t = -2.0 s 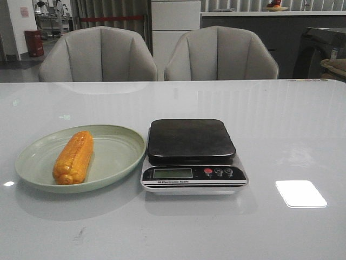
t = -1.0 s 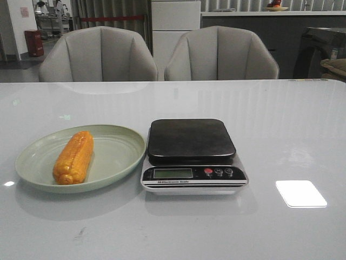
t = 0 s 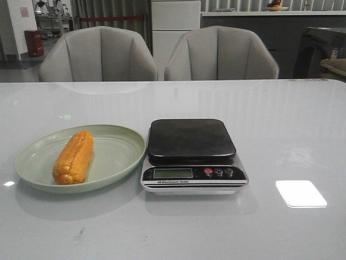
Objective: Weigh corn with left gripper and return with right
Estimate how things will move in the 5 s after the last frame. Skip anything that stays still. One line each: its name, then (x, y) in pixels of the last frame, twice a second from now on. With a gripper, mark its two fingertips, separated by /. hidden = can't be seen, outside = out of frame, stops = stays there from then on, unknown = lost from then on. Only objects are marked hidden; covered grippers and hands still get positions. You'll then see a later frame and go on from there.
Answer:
orange corn cob: (74, 158) (74, 158) (74, 158) (74, 158) (74, 158) (94, 134) (143, 122) (189, 128) (192, 130) stops
robot's left gripper: outside outside outside outside/(33, 115) (62, 156)/(99, 158) (71, 172)/(91, 172) (150, 115)/(169, 113) (189, 147)/(212, 145) (192, 126)/(224, 122) (144, 67)/(173, 63) outside

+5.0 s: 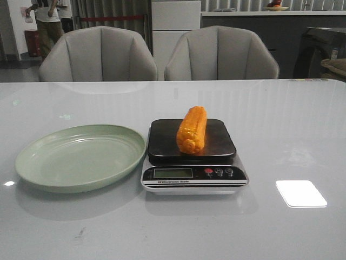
robot's right gripper: outside outside outside outside outside outside outside (315, 57)/outside (196, 51)/(242, 63) (173, 106)/(215, 112) (176, 145)/(214, 149)

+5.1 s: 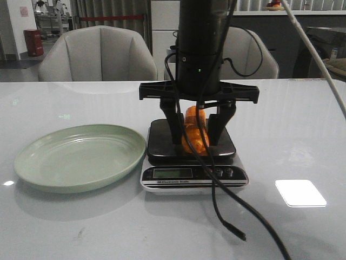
orange corn cob: (195, 130) (140, 102) (81, 138) (76, 155) (75, 156) stops
robot's right gripper: (180, 148)/(210, 151) (118, 109)/(148, 114) (63, 154)/(95, 160) (63, 145)/(100, 153) (80, 91)/(122, 93) (148, 5)/(185, 9) outside outside outside stops

